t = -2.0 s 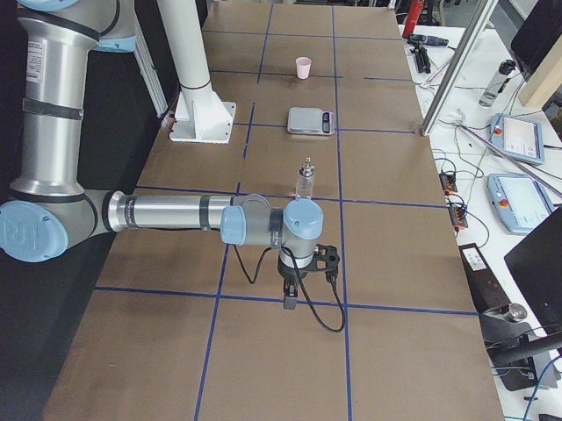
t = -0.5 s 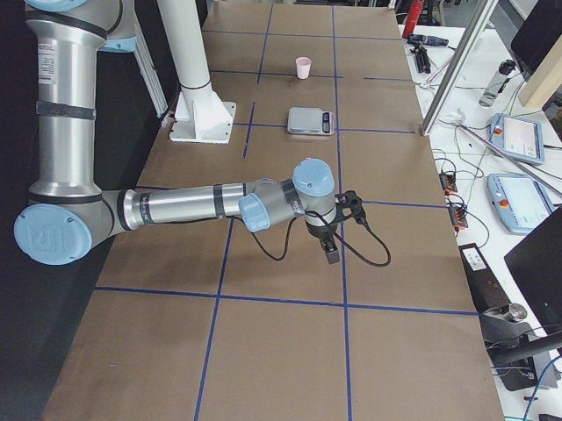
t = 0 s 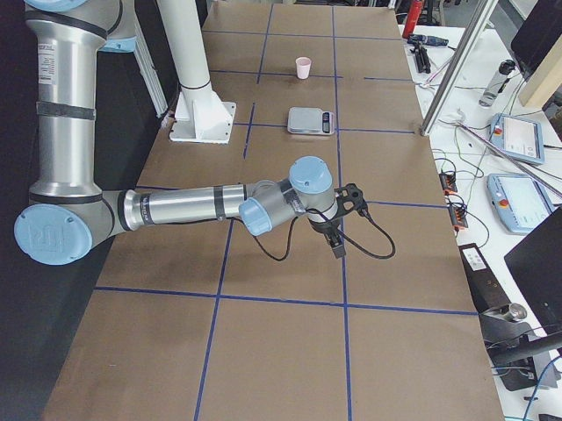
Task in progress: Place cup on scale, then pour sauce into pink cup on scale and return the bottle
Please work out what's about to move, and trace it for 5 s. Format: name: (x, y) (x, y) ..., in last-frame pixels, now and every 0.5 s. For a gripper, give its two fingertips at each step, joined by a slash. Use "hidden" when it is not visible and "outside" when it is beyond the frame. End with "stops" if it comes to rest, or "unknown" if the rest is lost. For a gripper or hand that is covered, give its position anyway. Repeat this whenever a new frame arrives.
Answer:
pink cup: (303, 68) (303, 68) (303, 68) (303, 68) (304, 68) (305, 70) (307, 71) (307, 80) (305, 97) (305, 102) (306, 106)
left gripper: outside (328, 32)/(328, 28) (323, 41)/(323, 36) (314, 54)/(314, 50) (309, 62)/(309, 58) (309, 63)/(309, 59) (308, 64)/(308, 61) (307, 72)/(307, 69) (305, 89)/(305, 86) (305, 94)/(305, 91) (306, 98)/(306, 95)

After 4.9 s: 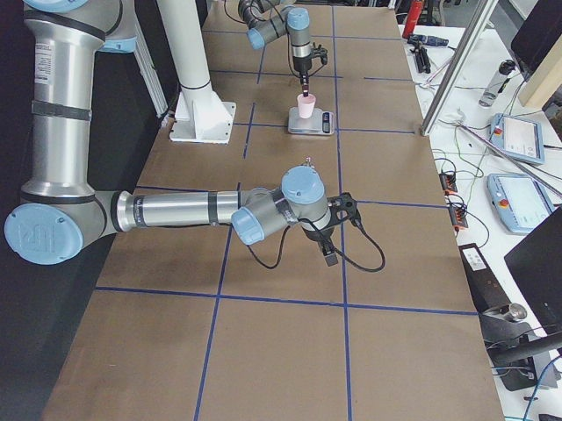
right gripper: (333, 265)/(330, 256) (332, 265)/(330, 256) (332, 262)/(329, 253) (329, 233)/(327, 224) (326, 204)/(324, 195) (315, 172)/(315, 164) (302, 150)/(304, 140) (295, 161)/(296, 141) (292, 182)/(291, 162) (294, 188)/(294, 168) (296, 193)/(296, 173)
left gripper: (306, 97)/(306, 95) (307, 99)/(306, 96) (308, 98)/(307, 94) (316, 68)/(315, 64) (325, 38)/(324, 34) outside outside outside outside outside outside

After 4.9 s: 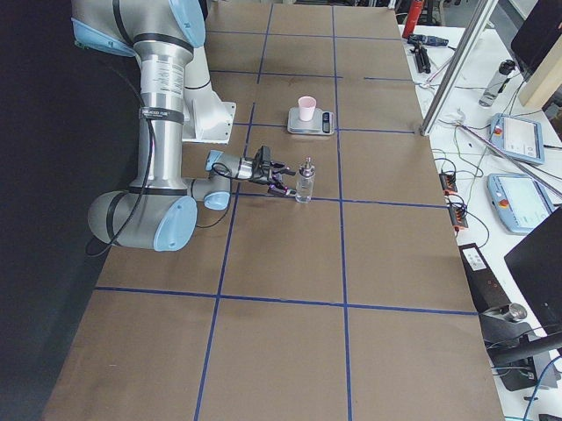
clear glass sauce bottle: (305, 182) (305, 182) (305, 182) (305, 182) (305, 182) (305, 182) (305, 182) (305, 182) (308, 170) (312, 156) (314, 147)
right gripper: (296, 193)/(296, 173) (299, 192)/(299, 172) (301, 191)/(301, 172) (304, 192)/(304, 172) (307, 191)/(306, 171) (309, 190)/(308, 169) (311, 188)/(310, 171) (312, 185)/(312, 173) (315, 172)/(315, 160) (318, 158)/(319, 146) (319, 148)/(320, 137)

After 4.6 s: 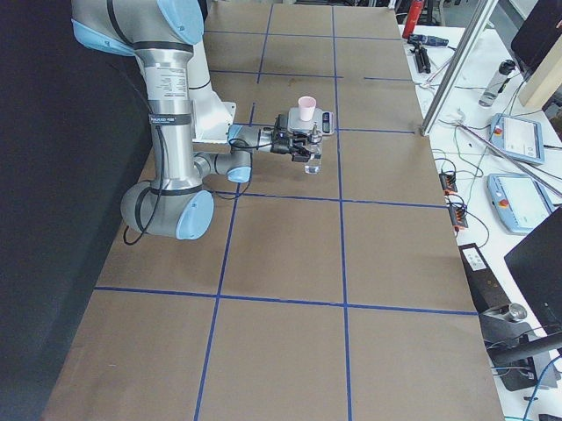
clear glass sauce bottle: (313, 152) (314, 145) (314, 138) (314, 131) (315, 128) (316, 126) (314, 123) (311, 119) stops
right gripper: (319, 154)/(320, 142) (319, 146)/(320, 136) (319, 137)/(320, 129) (320, 129)/(320, 123) (321, 125)/(320, 119) (322, 121)/(321, 115) (320, 119)/(319, 111) (316, 117)/(316, 106) stops

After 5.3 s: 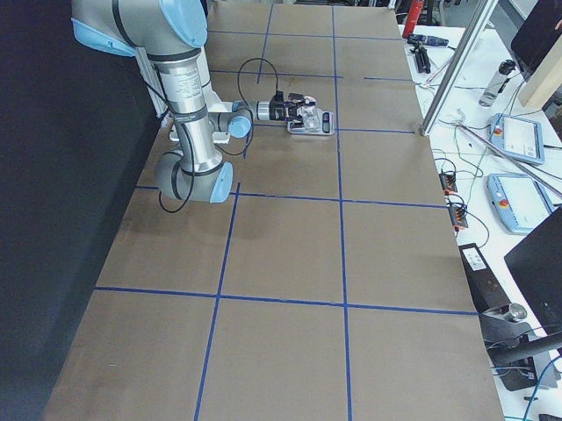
clear glass sauce bottle: (310, 115) (310, 115) (310, 114) (309, 112) (308, 110) (306, 117) (303, 130) (301, 136) (300, 141) (299, 145) (305, 144)
right gripper: (313, 117)/(314, 103) (313, 116)/(314, 103) (314, 115)/(314, 102) (314, 112)/(314, 102) (315, 109)/(314, 102) (314, 117)/(311, 109) (311, 132)/(307, 121) (310, 138)/(306, 127) (309, 142)/(306, 131) (308, 146)/(306, 134) (314, 146)/(311, 135)

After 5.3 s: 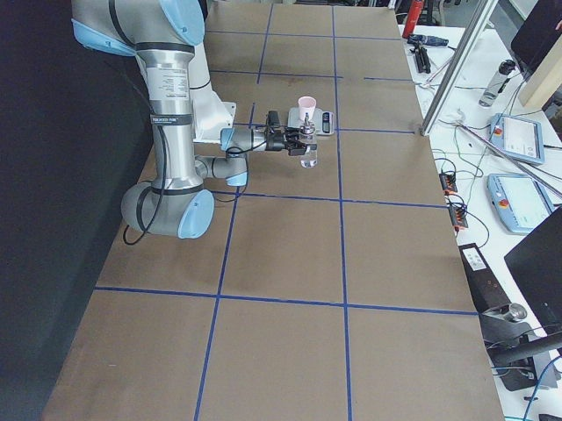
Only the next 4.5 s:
clear glass sauce bottle: (308, 144) (308, 149) (307, 159) (307, 163) (307, 166) (307, 169) (307, 172) stops
right gripper: (317, 146)/(314, 135) (317, 151)/(314, 140) (316, 161)/(314, 150) (316, 165)/(314, 154) (315, 168)/(314, 156) (314, 171)/(312, 156) (312, 175)/(311, 157) (312, 170)/(312, 153) (312, 164)/(312, 148) (312, 159)/(314, 142)

